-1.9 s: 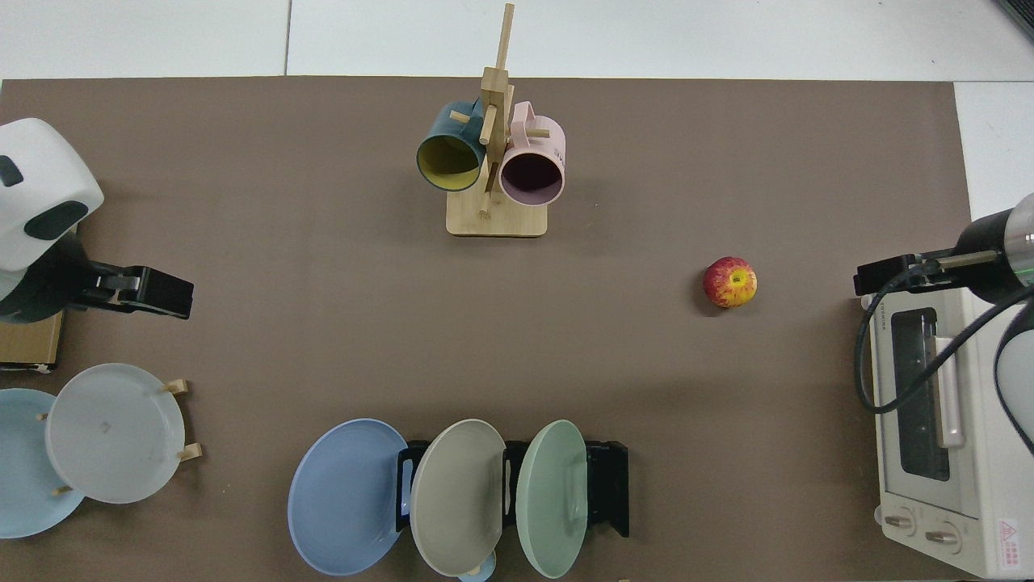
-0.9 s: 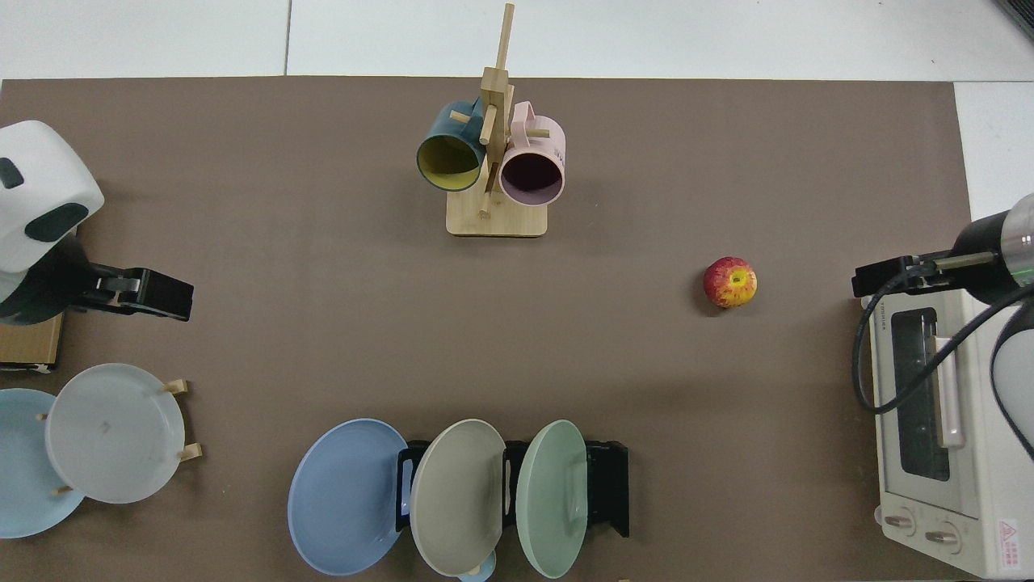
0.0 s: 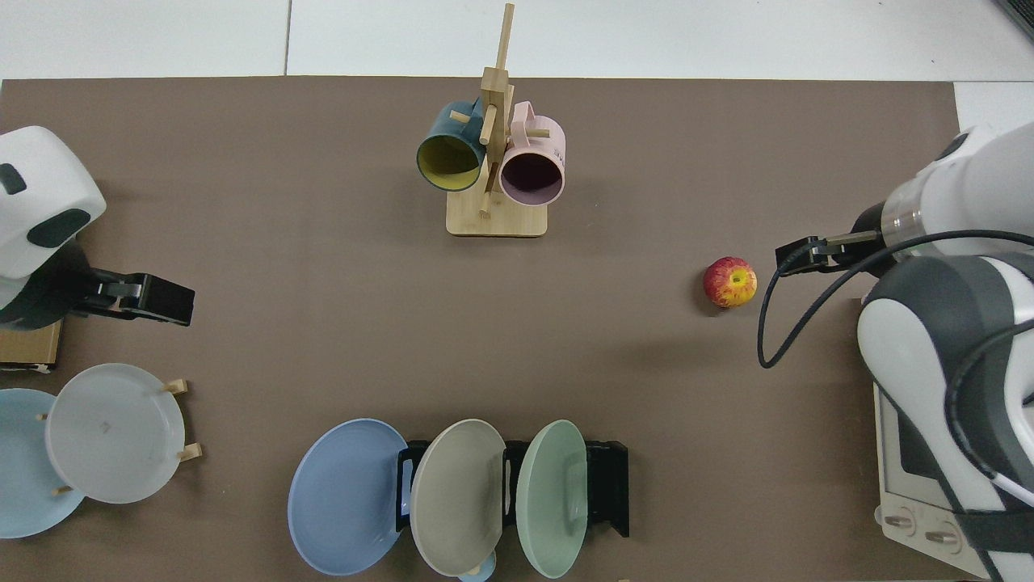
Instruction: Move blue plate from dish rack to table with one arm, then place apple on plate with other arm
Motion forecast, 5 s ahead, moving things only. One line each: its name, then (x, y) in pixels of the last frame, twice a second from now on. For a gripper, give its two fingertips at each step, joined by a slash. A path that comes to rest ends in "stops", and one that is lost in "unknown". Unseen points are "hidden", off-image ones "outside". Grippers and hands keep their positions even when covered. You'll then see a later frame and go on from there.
blue plate: (349, 496) (349, 496) (349, 496) (350, 497) (354, 498) (348, 499) (323, 497) (276, 448) (275, 397) (336, 342) (397, 313)
red-yellow apple: (730, 283) (730, 283) (730, 283) (730, 283) (730, 283) (730, 283) (730, 283) (738, 272) (748, 265) (760, 265) (764, 265)
left gripper: (194, 294)/(189, 322) (262, 400)/(257, 423) (322, 460)/(315, 479) (331, 478)/(324, 496) (336, 484)/(330, 501) (335, 486)/(329, 504) (319, 487)/(314, 506) (257, 440)/(252, 459) (237, 388)/(234, 407) (288, 336)/(290, 352) (351, 310)/(355, 323)
right gripper: (777, 251)/(782, 275) (739, 219)/(746, 242) (715, 225)/(722, 249) (715, 258)/(725, 289) (721, 262)/(729, 301) (722, 264)/(730, 304) (722, 264)/(730, 303) (730, 252)/(738, 293) (740, 244)/(748, 286) (752, 243)/(760, 286) (756, 244)/(764, 286)

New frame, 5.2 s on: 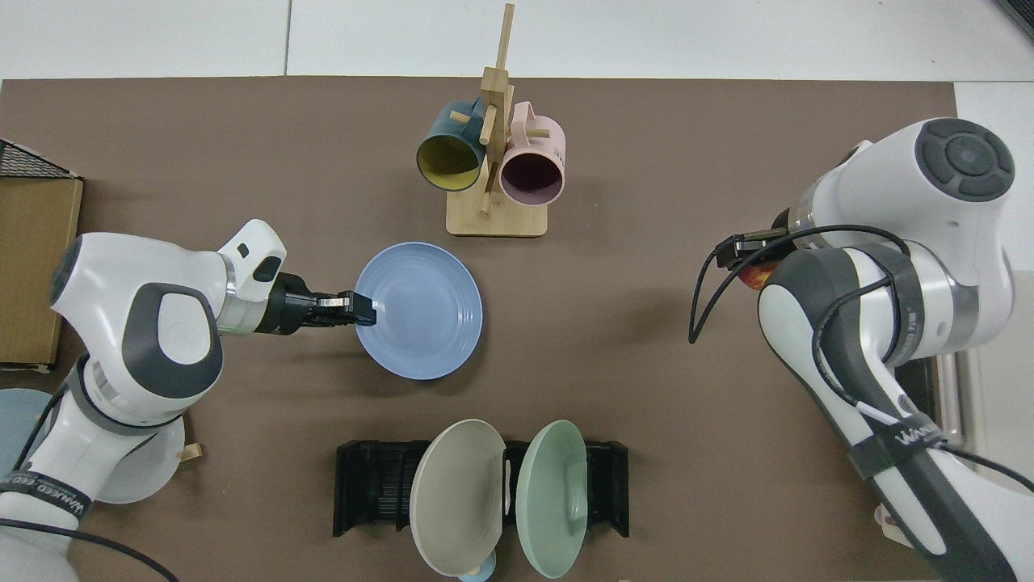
blue plate: (417, 310) (462, 328) (477, 330) stops
red-yellow apple: (764, 265) (743, 274) (711, 287) (680, 300) (620, 321) (546, 349) hidden hidden (475, 351) stops
left gripper: (373, 307)/(376, 320) (424, 328)/(427, 338) (420, 324)/(420, 338) (368, 310)/(363, 331) (298, 298)/(291, 322) (240, 296)/(234, 322) (232, 291)/(226, 317) (224, 290)/(218, 316) (214, 287)/(208, 313) (196, 285)/(191, 312) (196, 285)/(191, 312)
right gripper: (756, 244)/(764, 286) (736, 253)/(743, 295) (705, 265)/(711, 308) (676, 277)/(680, 321) (617, 299)/(619, 342) (530, 327)/(527, 370) (482, 327)/(476, 371) (478, 324)/(471, 370) (490, 298)/(484, 344) (537, 241)/(535, 280) (650, 223)/(653, 257)

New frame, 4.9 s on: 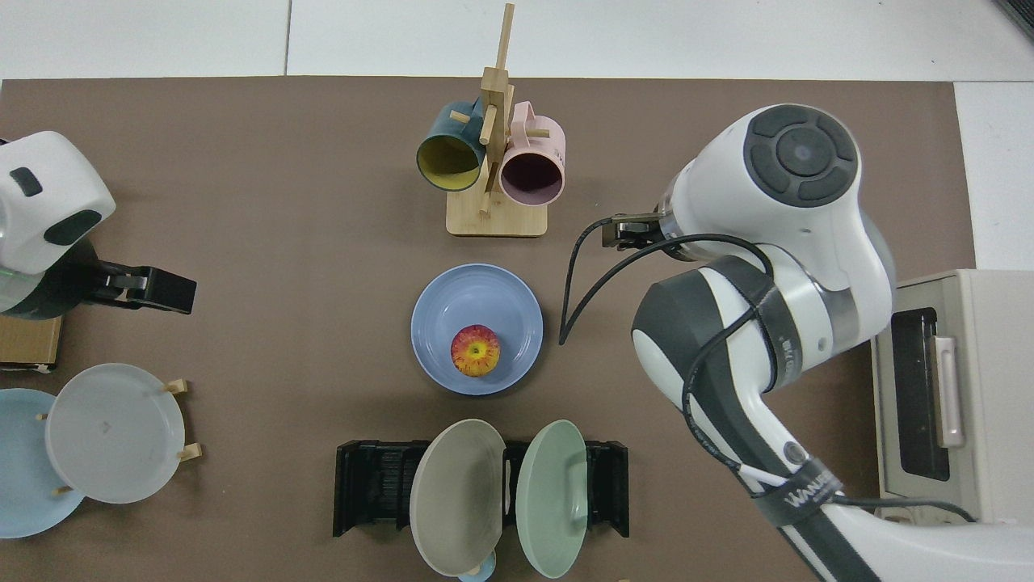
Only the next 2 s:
right gripper: (643, 223)/(646, 257) (706, 223)/(711, 254) (822, 228)/(827, 254) (852, 227)/(854, 254) (848, 230)/(850, 257)

